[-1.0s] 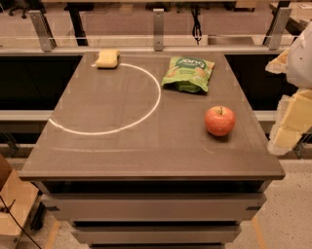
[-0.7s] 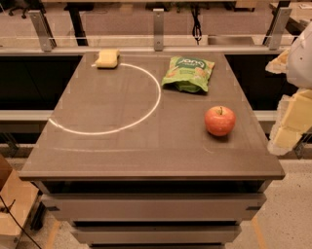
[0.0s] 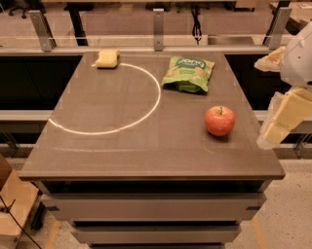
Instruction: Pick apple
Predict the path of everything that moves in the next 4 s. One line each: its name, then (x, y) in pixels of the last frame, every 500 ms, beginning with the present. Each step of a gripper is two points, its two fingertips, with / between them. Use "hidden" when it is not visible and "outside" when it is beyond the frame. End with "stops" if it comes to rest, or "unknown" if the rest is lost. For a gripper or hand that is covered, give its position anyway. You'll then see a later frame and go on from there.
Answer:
red apple: (220, 121) (220, 121) (220, 121) (220, 121) (220, 121) (219, 122) (215, 125) (212, 111) (208, 84)
robot gripper: (256, 65)/(263, 145) (242, 69)/(247, 140) (234, 74)/(235, 137) (230, 85)/(231, 142) (227, 97)/(226, 147) (218, 105)/(219, 148) (210, 115)/(211, 142) (206, 98)/(207, 127) (202, 69)/(203, 101)

